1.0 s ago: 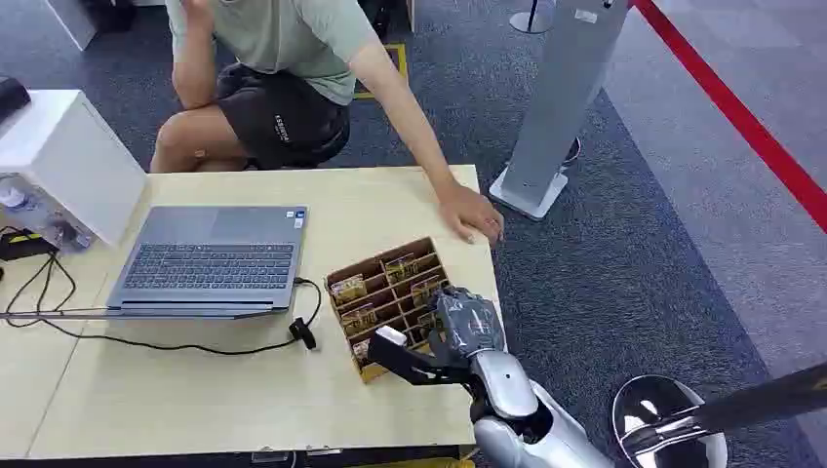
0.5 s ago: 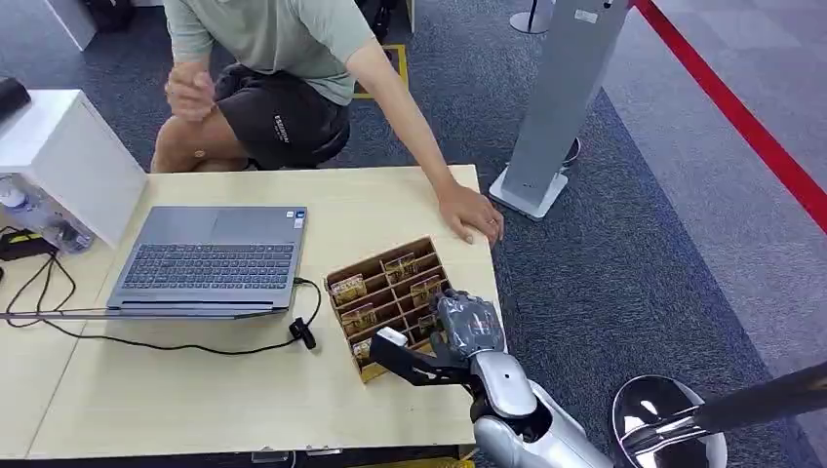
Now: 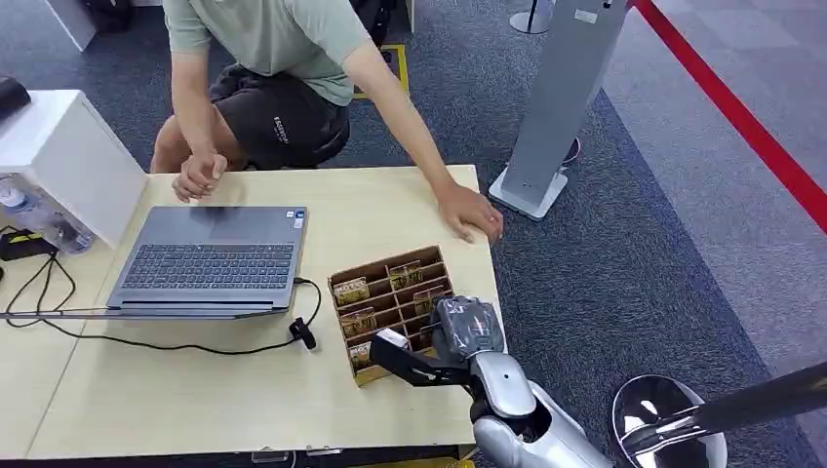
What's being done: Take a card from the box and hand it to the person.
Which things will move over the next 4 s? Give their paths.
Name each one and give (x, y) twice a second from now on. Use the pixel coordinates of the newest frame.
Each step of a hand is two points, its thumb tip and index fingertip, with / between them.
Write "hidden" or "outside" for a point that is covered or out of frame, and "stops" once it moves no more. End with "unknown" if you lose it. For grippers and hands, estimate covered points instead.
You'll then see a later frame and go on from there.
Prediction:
gold printed card: (435, 328) (434, 328) hidden hidden hidden (406, 187) (401, 208) stops
five-fingered robot hand: (435, 331)/(433, 314) (434, 332)/(432, 317) (436, 300)/(436, 283) (431, 261)/(434, 242) (418, 214)/(419, 192) (406, 193)/(406, 157) (419, 215)/(413, 163) (436, 266)/(431, 210) (452, 305)/(445, 239)
human hand on the left: (217, 173)/(207, 189) (231, 187)/(207, 194) (232, 188)/(207, 195) (233, 188)/(207, 195) (233, 188)/(207, 195) (235, 189)/(212, 200) (243, 195)/(230, 220) (238, 195)/(221, 216) (234, 193)/(217, 213)
human hand on the right: (469, 239)/(494, 242) (470, 238)/(495, 242) (453, 211)/(473, 216) (434, 192)/(452, 199) (412, 184)/(432, 195) (403, 184)/(420, 199) (399, 207)/(418, 220) (399, 206)/(416, 224) (397, 206)/(417, 226)

